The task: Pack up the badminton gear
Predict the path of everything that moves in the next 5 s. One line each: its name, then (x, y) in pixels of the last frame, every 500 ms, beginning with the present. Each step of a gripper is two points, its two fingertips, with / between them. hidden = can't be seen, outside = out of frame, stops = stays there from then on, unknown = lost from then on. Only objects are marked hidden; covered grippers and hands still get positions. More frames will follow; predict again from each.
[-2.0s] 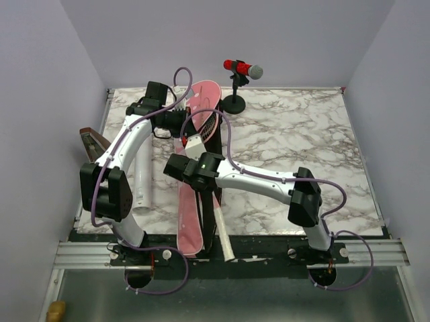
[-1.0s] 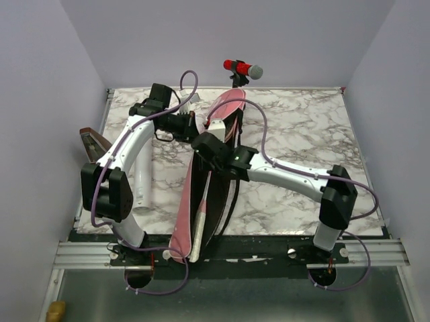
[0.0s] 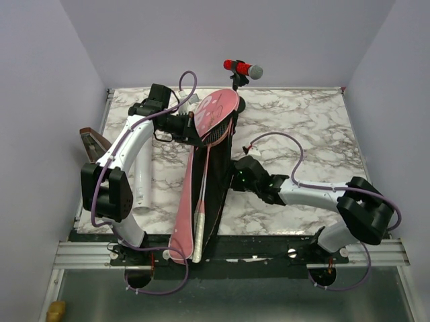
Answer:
pink racket bag: (209, 168) (210, 167) (212, 167) (215, 173) (220, 179) (224, 195) (223, 205) (224, 214) (228, 220) (235, 224) (238, 227)
pink racket with white grip: (208, 168) (209, 168) (213, 170) (213, 176) (219, 182) (222, 197) (221, 205) (223, 213) (226, 219) (234, 223) (238, 228)
pink racket with white grip: (207, 166) (209, 167) (212, 169) (213, 175) hidden hidden hidden (222, 212) (225, 218) (233, 222) hidden
robot's left gripper: (204, 145)/(204, 145) (204, 145)/(204, 145) (203, 142)/(203, 142) (202, 150)/(202, 150) (202, 161)/(207, 162) (185, 127)/(195, 139) (186, 110)/(188, 134) (209, 111)/(204, 134) (209, 122)/(205, 132) (205, 135)/(205, 135) (200, 144)/(200, 144)
robot's right gripper: (220, 179)/(231, 181) (221, 178)/(221, 178) (219, 163)/(219, 163) (221, 166)/(221, 166) (222, 177)/(222, 177) (224, 190)/(224, 190) (222, 196)/(222, 196) (227, 205)/(227, 205) (229, 207)/(229, 207) (231, 206)/(231, 206) (221, 175)/(223, 174)

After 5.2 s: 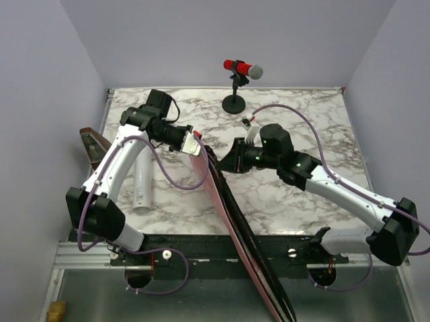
pink racket bag: (237, 228) (237, 230) (240, 233) (241, 234) (239, 231) (236, 224) (231, 210) (230, 195) (238, 170) (246, 156) (249, 180)
robot's left gripper: (201, 148)/(201, 148) (200, 150)/(200, 150) (199, 155)/(199, 155) (199, 158)/(199, 158) (198, 159)/(198, 159) (199, 149)/(199, 149) (195, 139)/(195, 139) (179, 131)/(179, 131) (165, 129)/(165, 129) (171, 145)/(171, 145) (180, 152)/(179, 177)
robot's right gripper: (216, 167)/(218, 166) (207, 160)/(209, 160) (206, 152)/(209, 151) (212, 154)/(216, 154) (216, 172)/(222, 172) (218, 185)/(231, 181) (220, 190)/(220, 190) (216, 168)/(216, 168) (210, 150)/(210, 150) (221, 146)/(221, 146) (239, 174)/(239, 174)

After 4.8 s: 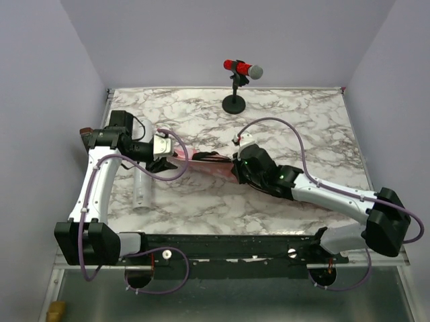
pink racket bag: (245, 176) (255, 187) (255, 188) (255, 194) (255, 197) (255, 196) (259, 193) (255, 165) (259, 192) (259, 194) (259, 197)
robot's left gripper: (177, 155)/(177, 167) (184, 148)/(184, 173) (184, 138)/(183, 164) (189, 153)/(185, 177) (186, 175)/(186, 176) (186, 173)/(186, 175) (185, 168)/(184, 170) (183, 154)/(183, 157) (184, 174)/(183, 176) stops
robot's right gripper: (234, 168)/(234, 168) (238, 179)/(238, 179) (236, 182)/(236, 182) (231, 188)/(231, 188) (226, 190)/(227, 189) (221, 188)/(227, 185) (211, 183)/(219, 178) (205, 160)/(213, 153) (198, 154)/(205, 147) (207, 170)/(212, 167) (197, 172)/(200, 170)

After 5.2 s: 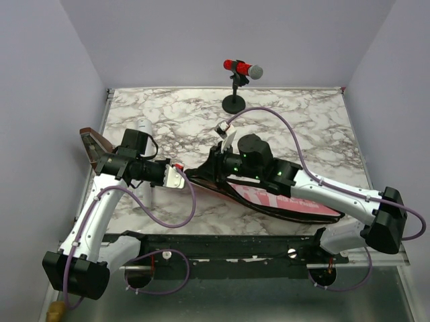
robot's right gripper: (194, 172)/(198, 169) (187, 169)/(190, 166) (181, 169)/(184, 167) (188, 176)/(190, 174) (189, 176)/(190, 176) (188, 182)/(193, 178) (190, 165)/(195, 161) (203, 169)/(210, 165) (220, 181)/(225, 179) (206, 180)/(213, 178) (189, 163)/(194, 162)

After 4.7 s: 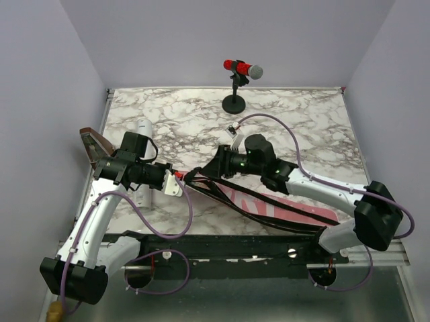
pink racket bag: (257, 204) (255, 203) (244, 199) (241, 197) (240, 197) (244, 202) (247, 205) (249, 207) stops
robot's left gripper: (182, 178)/(181, 180) (182, 177)/(181, 179) (182, 178)/(181, 181) (183, 179)/(182, 181) (182, 183)/(182, 185) (183, 181)/(182, 183) (182, 185)/(181, 188) stops
robot's right gripper: (199, 172)/(205, 172) (185, 164)/(189, 163) (183, 172)/(188, 171) (185, 180)/(189, 179) (188, 186)/(192, 184) (191, 182)/(196, 179) (199, 182)/(205, 177) (202, 181)/(207, 176) (197, 189)/(202, 185) (194, 193)/(197, 192) (190, 189)/(192, 189)

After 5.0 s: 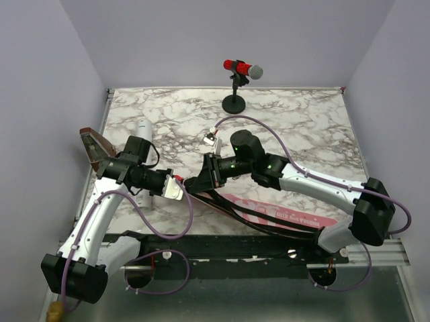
pink racket bag: (250, 208) (250, 208) (250, 208) (249, 203) (247, 198) (246, 193) (244, 190) (242, 189) stops
robot's left gripper: (182, 188)/(181, 190) (182, 188)/(181, 190) (182, 188)/(181, 190) (183, 186)/(182, 189) (179, 179)/(178, 181) (173, 175)/(173, 177) (174, 172)/(174, 174) (177, 156)/(175, 181) (207, 158)/(199, 186) (230, 163)/(222, 187) (228, 176)/(227, 179)
robot's right gripper: (190, 189)/(192, 189) (189, 188)/(190, 187) (190, 188)/(190, 188) (197, 188)/(197, 188) (205, 186)/(205, 186) (217, 185)/(217, 185) (238, 185)/(238, 185) (243, 189)/(243, 189) (239, 187)/(239, 187) (238, 185)/(238, 185) (238, 182)/(238, 182)

